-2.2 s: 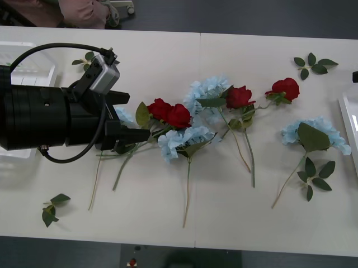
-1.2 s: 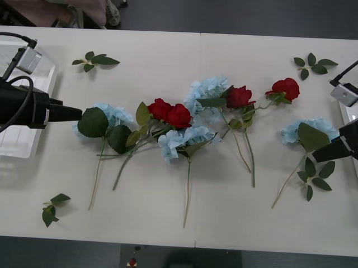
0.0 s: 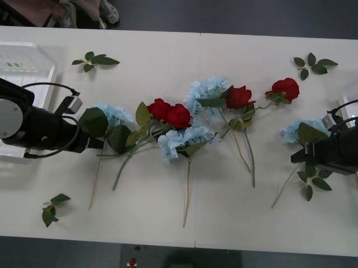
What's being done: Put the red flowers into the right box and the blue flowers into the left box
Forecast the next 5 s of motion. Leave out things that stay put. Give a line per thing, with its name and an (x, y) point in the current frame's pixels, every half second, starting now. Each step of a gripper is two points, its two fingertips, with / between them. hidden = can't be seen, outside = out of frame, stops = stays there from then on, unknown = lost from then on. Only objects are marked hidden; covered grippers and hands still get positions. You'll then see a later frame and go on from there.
blue hydrangea: (105, 131) (105, 131) (105, 131) (106, 131) (110, 131) (89, 115) hidden hidden hidden (6, 104) (6, 104)
blue hydrangea: (312, 141) (311, 141) (309, 141) (309, 141) (295, 138) (279, 108) (265, 57) (246, 23) (204, 24) (166, 32) (162, 30)
robot's left gripper: (101, 145)/(77, 142) (111, 143)/(87, 140) (118, 146)/(94, 142) (117, 150)/(99, 145) (108, 146)/(107, 145) (81, 127)/(81, 127) outside outside outside outside (43, 91)/(19, 87)
robot's right gripper: (294, 160)/(324, 168) (287, 167)/(317, 174) (279, 168)/(308, 175) (283, 169)/(296, 173) (289, 170)/(289, 170) (276, 147)/(276, 147) (244, 109)/(244, 109) (228, 80)/(227, 80) (179, 53)/(179, 53) (155, 34)/(155, 34) (154, 29)/(154, 29)

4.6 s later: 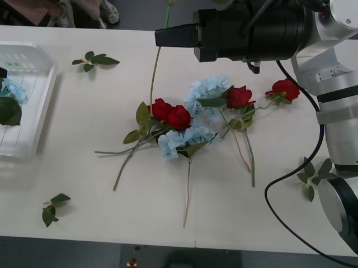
blue hydrangea: (163, 31) (162, 30) (162, 29) (162, 29) (162, 29) (161, 29) (156, 29) (73, 29) hidden hidden hidden
robot's left gripper: (4, 72)/outside (59, 104)/(36, 97) (99, 118)/(81, 103) (150, 97)/(131, 79) (166, 89)/(145, 73) (161, 73)/(159, 72) (159, 73)/(159, 73) (91, 63)/(90, 63) outside outside outside
robot's right gripper: (154, 34)/(154, 34) (154, 29)/(154, 29) (154, 29)/(154, 29) (154, 29)/(154, 29) (154, 29)/(154, 29) (154, 29)/(154, 29) (152, 32)/(155, 27) (151, 33)/(156, 26) (177, 49)/(187, 47) (223, 63)/(246, 80) (268, 70)/(294, 92)

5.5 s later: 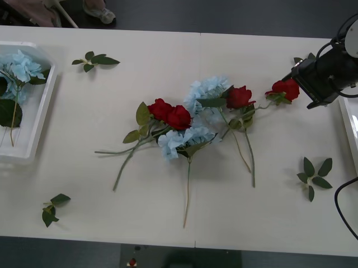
red rose: (275, 98) (275, 98) (275, 98) (275, 99) (274, 101) (285, 93) (306, 75) hidden hidden hidden hidden
red rose: (148, 124) (148, 124) (148, 124) (148, 124) (148, 124) (148, 125) (150, 127) (150, 126) (147, 123) (130, 80) (117, 37)
red rose: (166, 127) (166, 127) (166, 127) (166, 127) (166, 127) (166, 128) (166, 130) (164, 130) (162, 129) (159, 130) (158, 132)
robot's left gripper: outside (24, 109)/outside (96, 106)/(72, 98) (129, 105)/(105, 95) (144, 124)/(123, 111) (159, 127)/(138, 114) (160, 131)/(140, 116) (158, 130)/(149, 123) (151, 122)/(151, 122) (135, 83)/(135, 83) (120, 44)/(120, 44)
robot's right gripper: (286, 81)/(308, 104) (275, 95)/(297, 115) (259, 97)/(280, 116) (259, 102)/(278, 117) (269, 110)/(269, 110) (270, 111)/(270, 111) (297, 87)/(297, 87) outside outside outside outside

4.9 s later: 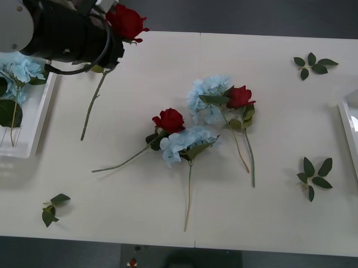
red rose: (116, 40) (117, 25) (193, 32) (218, 34) (243, 36) (249, 35) (244, 33) (245, 33) (249, 31) (307, 31) hidden
robot's left gripper: (120, 50)/(120, 50) (123, 27)/(122, 27) (192, 42)/(192, 42) (251, 18)/(251, 18) (259, 8)/(259, 8) (251, 2)/(250, 3) (247, 3)/(247, 3) outside/(240, 7) outside/(229, 12) (233, 15)/(197, 22) (158, 120)/(132, 108)
robot's right gripper: outside outside (350, 96)/(354, 85) (330, 84)/(317, 72) (302, 77)/(285, 74) (246, 68)/(239, 69) (238, 71)/(237, 71) (238, 70)/(238, 70) (246, 65)/(246, 65) (324, 70)/(324, 70) outside

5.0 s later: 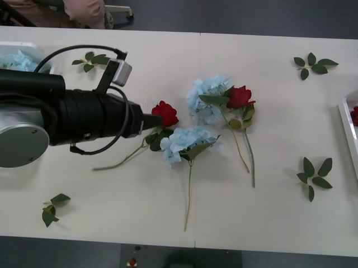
red rose: (156, 129) (156, 129) (156, 129) (156, 129) (156, 123) (156, 117) (172, 89) (211, 29) (255, 17) (262, 19) (259, 18)
robot's left gripper: (158, 120)/(132, 108) (144, 132)/(121, 124) (157, 140)/(136, 128) (158, 152)/(138, 137) (158, 139)/(150, 133) (153, 134)/(153, 133) (156, 103)/(156, 103) (208, 24)/(208, 25) outside outside outside
robot's right gripper: outside outside outside outside outside (293, 94)/(316, 93) (254, 105)/(278, 100) (239, 98)/(261, 95) (246, 84)/(255, 76) (279, 78)/(273, 70) (259, 67)/(257, 62)

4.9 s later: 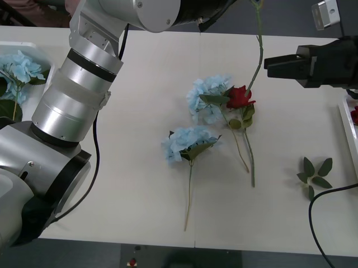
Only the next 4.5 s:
red rose: (259, 18) (257, 17) (256, 17) (267, 17) (317, 23) hidden hidden hidden hidden hidden
blue hydrangea: (189, 150) (189, 150) (189, 150) (189, 150) (189, 150) (189, 150) (189, 150) (189, 150) (190, 147) (192, 142)
robot's left gripper: outside outside outside outside (227, 48)/(195, 58) (178, 157)/(151, 152) (185, 197)/(157, 181) (203, 185)/(176, 170) (212, 165)/(185, 153) (204, 161)/(187, 154)
robot's right gripper: (268, 68)/(264, 63) (243, 61)/(243, 60) (243, 60)/(243, 60) (249, 60)/(249, 60) (327, 80)/(327, 80) outside outside outside outside (295, 97)/(320, 102)

